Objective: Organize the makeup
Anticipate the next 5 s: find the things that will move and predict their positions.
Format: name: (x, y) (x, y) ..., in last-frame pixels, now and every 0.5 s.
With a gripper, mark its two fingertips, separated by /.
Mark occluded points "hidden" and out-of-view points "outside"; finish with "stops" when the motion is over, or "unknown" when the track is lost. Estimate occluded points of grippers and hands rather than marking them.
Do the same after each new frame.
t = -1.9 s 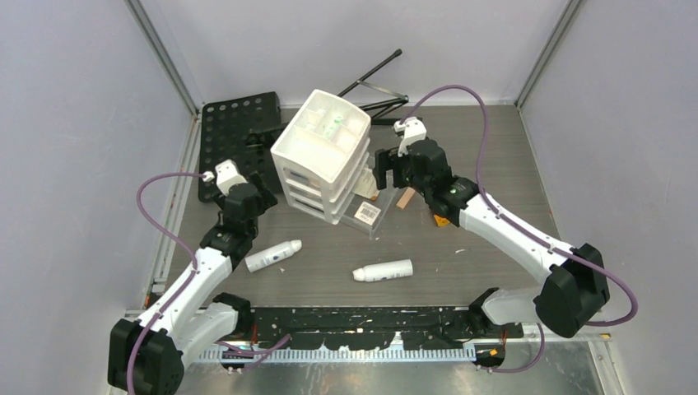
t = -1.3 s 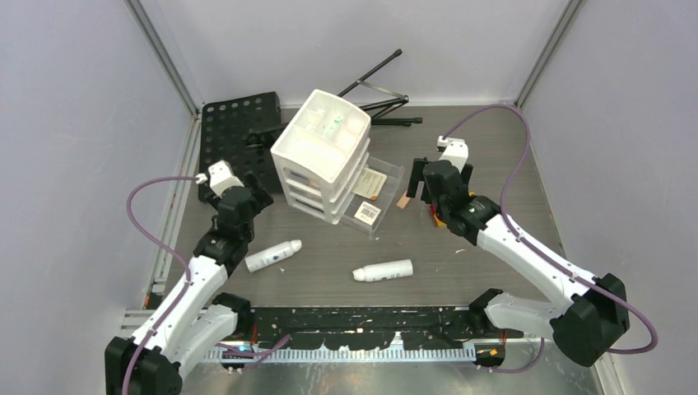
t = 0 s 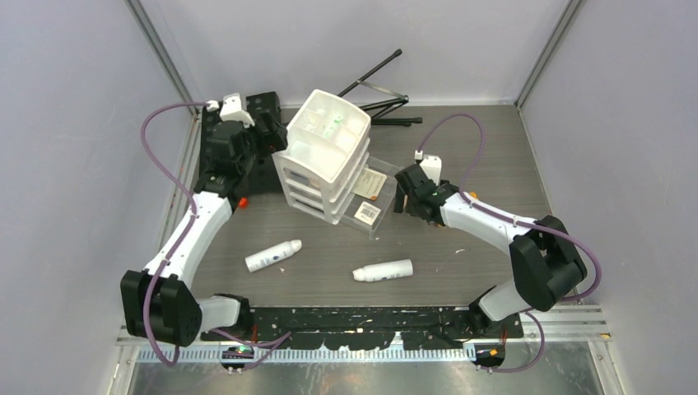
clear plastic drawer: (368, 195) (368, 195) (368, 195) (368, 195) (366, 194) (362, 193) (357, 191) (350, 189) (336, 185) stops
robot's left gripper: (256, 136)/(284, 129) (254, 145)/(282, 138) (259, 143)/(285, 138) (267, 141)/(292, 138) (270, 141)/(295, 138) (272, 140)/(296, 138) (273, 140)/(296, 138) (273, 140)/(296, 138) (273, 140)/(297, 138) (273, 140)/(297, 139) (266, 142)/(294, 138)
robot's right gripper: (404, 205)/(432, 209) (402, 206)/(430, 209) (401, 209)/(428, 212) (398, 212)/(423, 216) (393, 210)/(417, 214) (388, 207)/(412, 211) (377, 212)/(399, 215) (368, 208)/(389, 213) (352, 205)/(372, 209) (349, 207)/(370, 211) (368, 218)/(393, 212)

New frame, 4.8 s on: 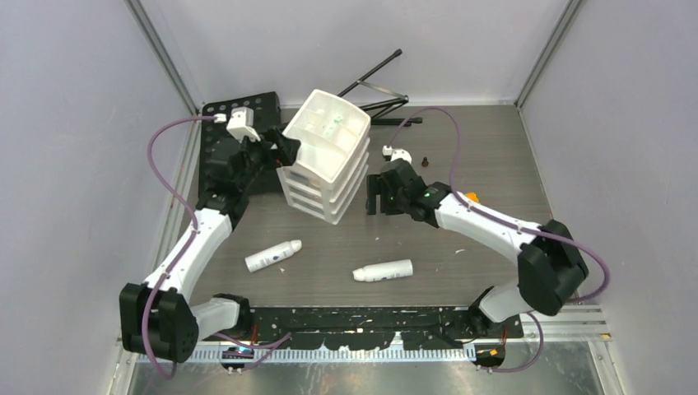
white cosmetic bottle: (383, 271) (383, 271) (383, 271) (383, 271) (383, 271) (383, 270) (383, 268) hidden hidden hidden (308, 113)
robot's left gripper: (272, 143)/(298, 141) (250, 153)/(279, 147) (241, 182)/(270, 171) (223, 190)/(251, 175) (222, 191)/(250, 175) (223, 191)/(251, 176) (224, 192)/(252, 176) (224, 192)/(252, 176) (225, 192)/(253, 177) stops
robot's right gripper: (368, 207)/(393, 204) (367, 246)/(388, 233) (365, 274)/(378, 250) (369, 287)/(371, 256) (373, 287)/(370, 260) (373, 285)/(368, 261) (373, 280)/(370, 265) (361, 266)/(359, 250) (318, 194)/(328, 177) (311, 101)/(327, 93) (293, 107)/(308, 100)

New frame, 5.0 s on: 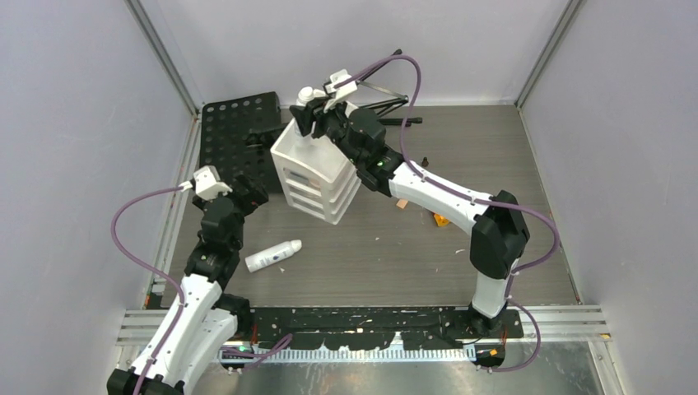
white cosmetic bottle: (308, 113) (299, 123) (297, 125) stops
white cosmetic bottle: (273, 255) (273, 255) (273, 255) (273, 255) (273, 255) (273, 255) (273, 255) (273, 255) (273, 255) (271, 255) (291, 260)
robot's left gripper: (230, 192)/(257, 178) (231, 193)/(259, 178) (232, 193)/(260, 178) (232, 193)/(260, 179) (231, 193)/(259, 179) (223, 195)/(251, 179) (219, 200)/(245, 182) (206, 210)/(231, 187) (187, 227)/(205, 196) stops
robot's right gripper: (291, 107)/(306, 100) (284, 115)/(299, 107) (283, 118)/(297, 110) (277, 119)/(300, 104) (278, 117)/(302, 99) (315, 176)/(324, 138) (313, 276)/(299, 247) (302, 276)/(288, 252) (292, 265)/(279, 241) (287, 258)/(278, 241) (294, 258)/(287, 245)

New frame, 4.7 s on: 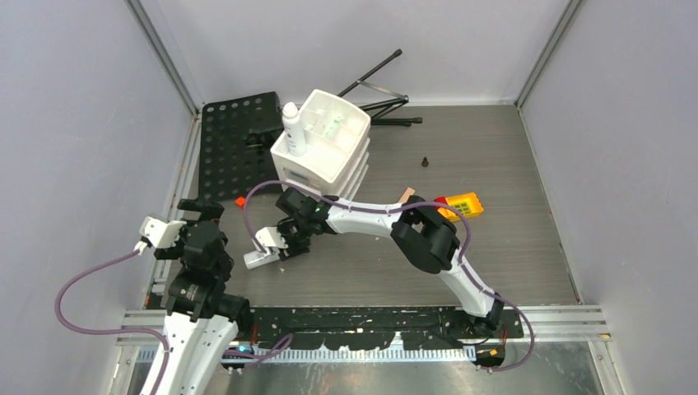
white cosmetic bottle: (270, 254) (303, 263) (331, 262) (346, 259) (346, 254) (347, 251) (347, 247) (343, 240) (342, 238) (342, 238) (348, 240)
robot's left gripper: (183, 227)/(199, 196) (185, 226)/(202, 195) (207, 214)/(231, 191) (267, 216)/(286, 209) (311, 236)/(322, 236) (324, 240)/(336, 242) (333, 242)/(344, 245) (339, 259)/(349, 263) (312, 225)/(335, 230) (319, 231)/(340, 236) (339, 252)/(354, 259)
robot's right gripper: (287, 257)/(280, 244) (320, 266)/(313, 252) (362, 269)/(357, 255) (362, 265)/(363, 238) (360, 244)/(367, 239) (366, 249)/(369, 248) (366, 253)/(369, 253) (359, 246)/(362, 246) stops

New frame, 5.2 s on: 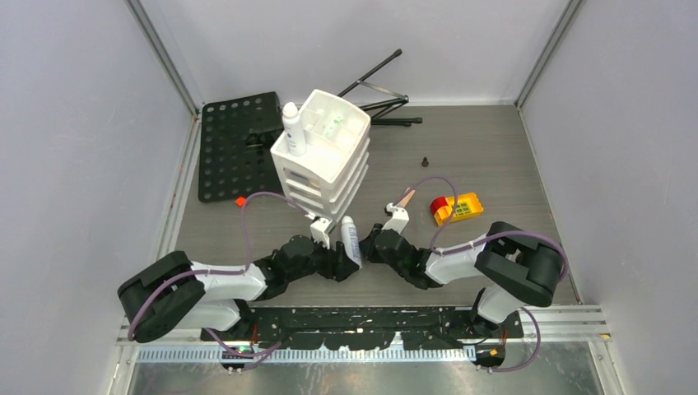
white cosmetic bottle: (351, 241) (354, 241) (357, 242) (360, 242) (376, 220) (361, 178) (331, 137) (321, 128) (320, 132) (318, 136) (317, 139)
robot's left gripper: (344, 257)/(358, 264) (342, 256)/(358, 264) (298, 223)/(323, 230) (280, 220)/(308, 226) (260, 193)/(296, 196) (231, 181)/(261, 171) (243, 204)/(271, 196) (246, 200)/(273, 191) stops
robot's right gripper: (360, 243)/(364, 243) (372, 236)/(382, 237) (348, 233)/(368, 232) (352, 236)/(366, 234) (372, 232)/(387, 230) (360, 161)/(375, 156) (309, 136)/(323, 127) (308, 118)/(322, 109) (300, 124)/(314, 115) (300, 129)/(314, 120) (299, 133)/(318, 119)

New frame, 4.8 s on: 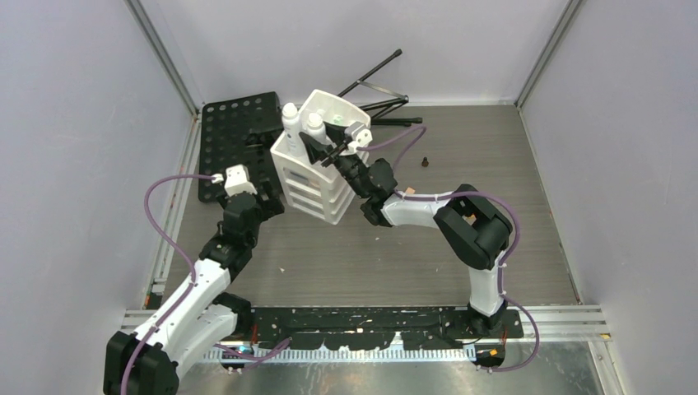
white cosmetic bottle: (317, 139) (317, 139) (317, 139) (317, 139) (316, 139) (313, 140) (309, 143) (302, 144) (293, 145) stops
robot's right gripper: (300, 133)/(317, 121) (299, 134)/(319, 120) (302, 130)/(321, 116) (302, 132)/(322, 118) (303, 139)/(320, 126) (306, 133)/(319, 124) (300, 138)/(313, 127) (284, 140)/(296, 128) (278, 139)/(290, 127) (274, 135)/(287, 124) (272, 137)/(288, 122)

